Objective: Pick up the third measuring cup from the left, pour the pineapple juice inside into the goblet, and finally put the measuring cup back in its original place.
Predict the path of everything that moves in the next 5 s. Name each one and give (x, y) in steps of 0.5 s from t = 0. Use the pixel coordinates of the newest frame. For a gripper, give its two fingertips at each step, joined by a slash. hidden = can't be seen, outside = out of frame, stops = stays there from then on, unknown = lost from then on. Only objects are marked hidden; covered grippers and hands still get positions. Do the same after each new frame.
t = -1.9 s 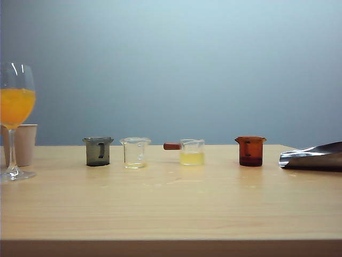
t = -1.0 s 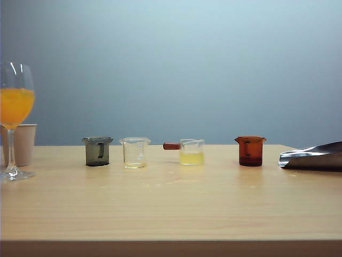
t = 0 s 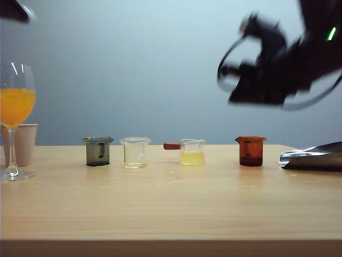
clear measuring cup with wooden handle: (190, 152) (190, 152) (190, 152) (189, 152) (188, 151) (182, 134) (159, 93) (113, 42) (95, 35) (80, 34) (54, 41)
robot's left gripper: (57, 27)/(57, 27) (71, 33)/(71, 33) (71, 34)/(71, 34) (70, 36)/(70, 36) (70, 36)/(70, 36) (59, 20)/(59, 20) (11, 10)/(11, 10) outside outside stops
robot's right gripper: (228, 101)/(229, 101) (204, 148)/(206, 148) (175, 157)/(204, 157) (170, 158)/(198, 157) (176, 159)/(194, 159) (168, 141)/(185, 142) (148, 93)/(167, 97) (101, 39)/(121, 48) (75, 32)/(96, 42) (67, 36)/(88, 45) (40, 43)/(63, 51)

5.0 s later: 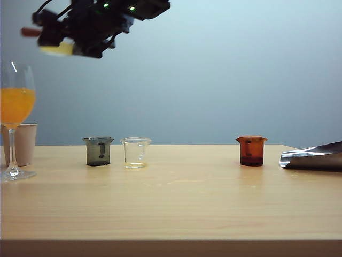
clear measuring cup with wooden handle: (54, 41) (47, 45) (43, 34) (40, 29) (38, 27) (36, 24) (31, 16) stops
robot's right gripper: (40, 43)/(64, 50) (32, 49)/(56, 53) (28, 43)/(52, 43) (29, 35)/(51, 32) (31, 37)/(51, 30) (29, 33)/(49, 25) (20, 23)/(38, 12) (21, 23)/(39, 10) stops

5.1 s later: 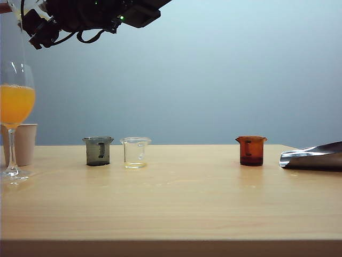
clear measuring cup with wooden handle: (29, 15) (29, 15) (29, 14) (29, 14) (28, 11) (26, 8) (25, 7) (23, 5) (23, 5) (25, 5) (26, 6)
robot's right gripper: (21, 22)/(38, 8) (21, 22)/(38, 7) (22, 21)/(38, 6) (22, 21)/(38, 5) (19, 18)/(36, 2) (17, 17)/(33, 1) (16, 15)/outside (12, 13)/outside (12, 14)/outside (17, 16)/outside (16, 15)/outside

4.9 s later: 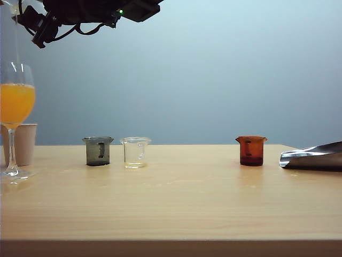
robot's right gripper: (15, 15)/outside (14, 15)/outside (14, 15)/outside (14, 15)/outside (14, 13)/outside (14, 12)/outside (11, 11)/outside (11, 11)/outside stops

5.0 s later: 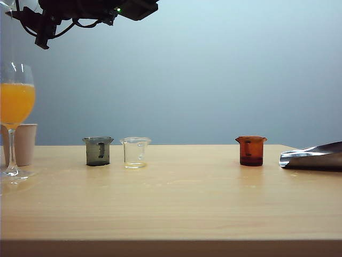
clear measuring cup with wooden handle: (22, 2) (21, 2) (22, 1) (61, 0) hidden (129, 0) (131, 44) (165, 76) (187, 123) (199, 138) (194, 152)
robot's right gripper: (9, 10)/outside (8, 9)/outside (8, 8)/outside outside outside outside (114, 47)/(136, 53) (151, 73)/(174, 77) (172, 128)/(196, 131) (185, 144)/(207, 146) (179, 158)/(201, 160)

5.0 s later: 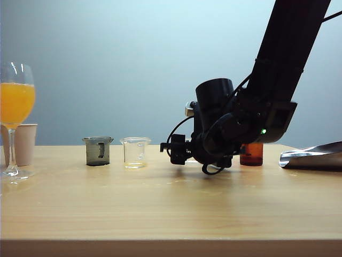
robot's right gripper: (179, 156)/(202, 158) (174, 159)/(202, 161) (169, 155)/(203, 159) (196, 118)/(215, 122) (273, 10)/(274, 10) outside outside outside outside outside outside

